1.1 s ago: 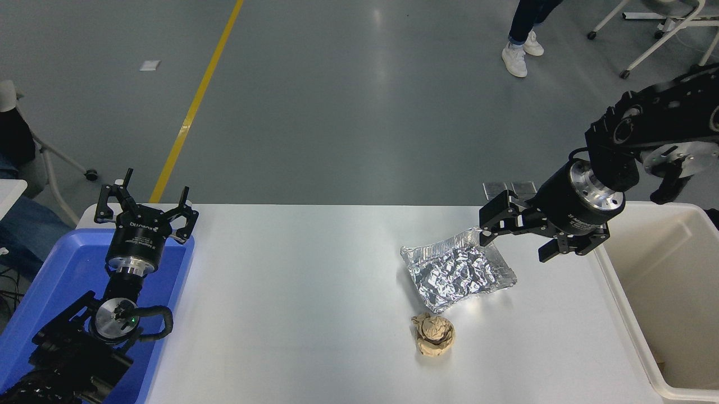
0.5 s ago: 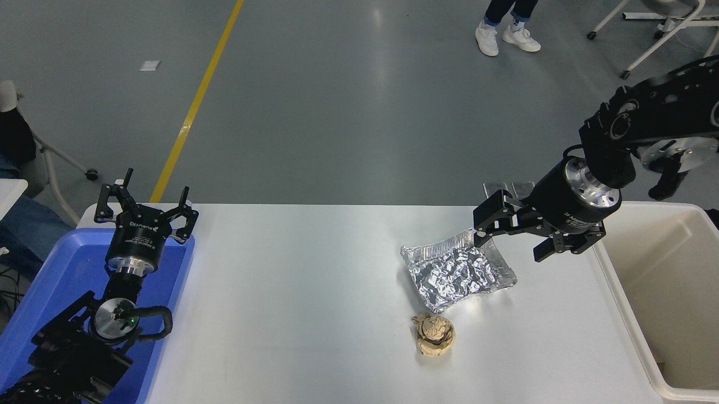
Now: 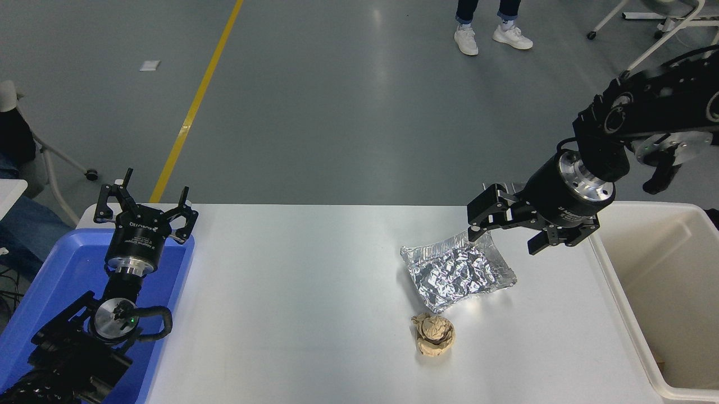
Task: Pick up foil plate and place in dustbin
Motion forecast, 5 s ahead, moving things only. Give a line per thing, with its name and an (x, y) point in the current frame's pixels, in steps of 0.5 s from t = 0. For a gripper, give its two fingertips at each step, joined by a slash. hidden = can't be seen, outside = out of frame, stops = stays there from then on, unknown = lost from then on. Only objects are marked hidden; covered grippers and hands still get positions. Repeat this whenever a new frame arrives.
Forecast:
crinkled aluminium foil plate: (457, 269) (457, 269) (457, 269) (457, 269) (460, 260) (468, 239) (493, 199) (546, 176) (676, 198) (700, 244) (688, 265)
robot's right gripper: (476, 237)/(531, 250) (475, 235)/(525, 244) (495, 235)/(538, 235) (495, 256)/(515, 256) (498, 261)/(498, 261) (510, 243)/(510, 243) (548, 188)/(548, 188) (589, 163)/(589, 163) outside outside outside

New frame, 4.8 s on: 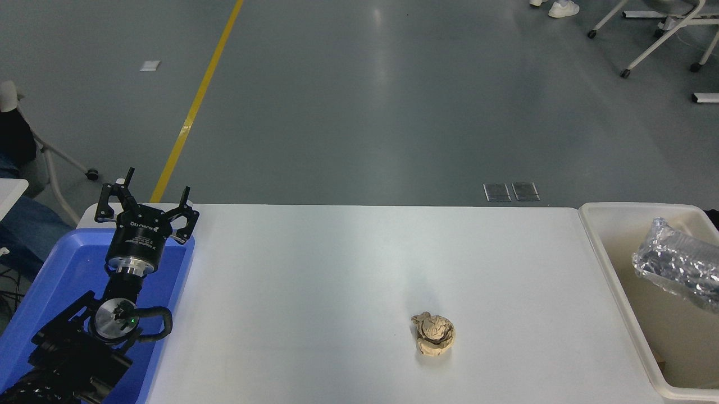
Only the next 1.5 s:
robot's right gripper: outside outside (718, 267)/outside (579, 203)/(630, 216)

